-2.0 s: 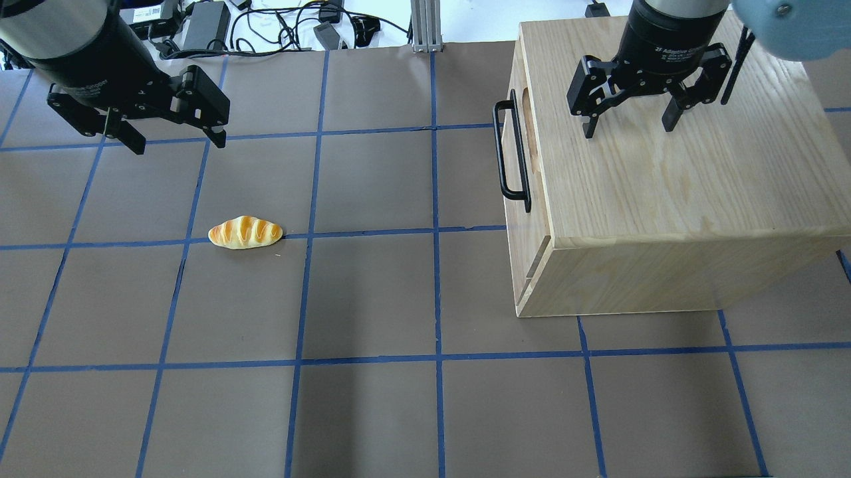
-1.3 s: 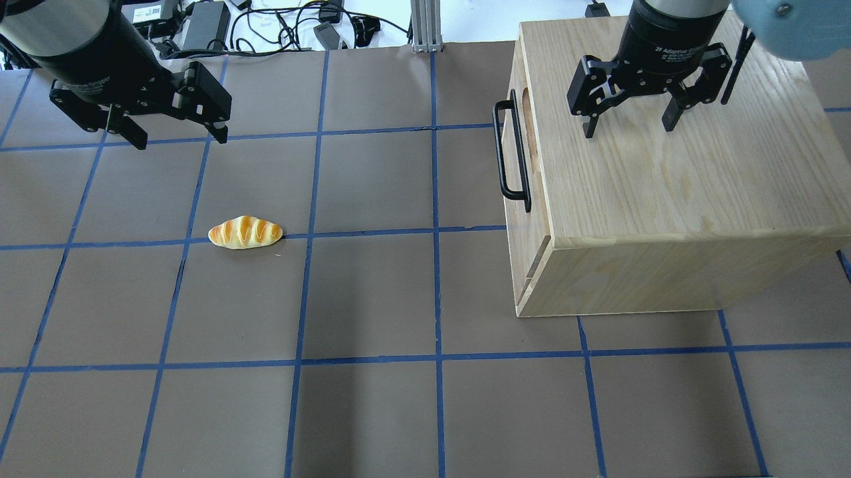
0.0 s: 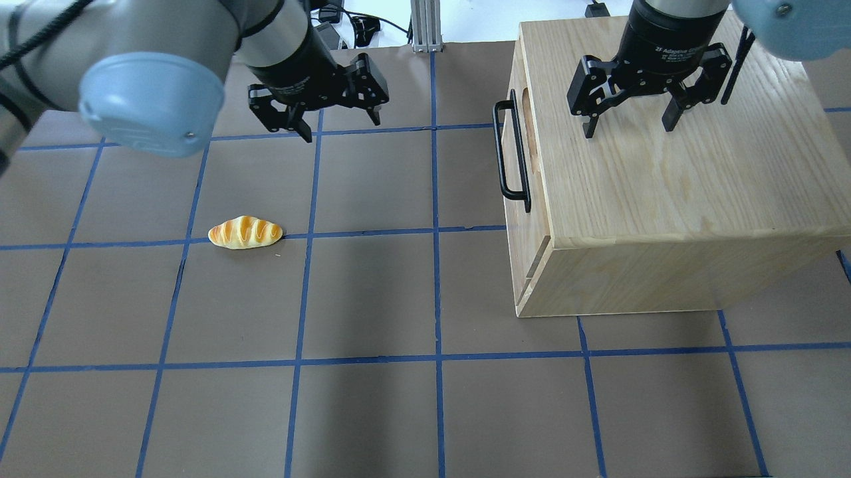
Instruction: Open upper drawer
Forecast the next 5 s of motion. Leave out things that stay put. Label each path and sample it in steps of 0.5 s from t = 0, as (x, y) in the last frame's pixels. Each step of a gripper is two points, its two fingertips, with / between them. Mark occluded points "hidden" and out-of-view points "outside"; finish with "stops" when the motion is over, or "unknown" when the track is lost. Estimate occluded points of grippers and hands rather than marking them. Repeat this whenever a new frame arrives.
wooden drawer with black handle: (628, 157) (628, 157) (628, 157) (628, 157) (628, 157) (628, 157) (628, 157) (620, 157) (605, 158) (586, 158) (571, 159)
left gripper: (310, 139)/(376, 123) (406, 152)/(468, 123) (440, 153)/(500, 123) (448, 160)/(508, 131) (452, 168)/(512, 140) (450, 169)/(511, 145) (448, 170)/(509, 149) (441, 177)/(502, 161) (429, 180)/(489, 165) (413, 183)/(473, 169) (398, 183)/(458, 169)

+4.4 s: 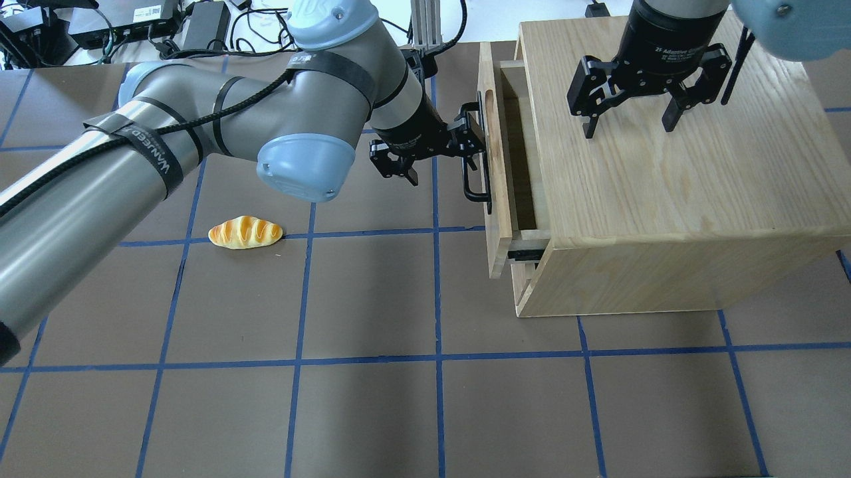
wooden drawer with black handle: (588, 158) (573, 159) (559, 160) (546, 160) (532, 161) (521, 161) (509, 161) (496, 162) stops
left gripper: (415, 183)/(475, 169) (400, 183)/(460, 169) (386, 183)/(445, 170) (371, 182)/(430, 172) (357, 182)/(415, 174) (346, 179)/(404, 172) (331, 177)/(388, 171) (308, 177)/(364, 173) (271, 164)/(330, 163) (213, 154)/(279, 156) (169, 149)/(241, 153)

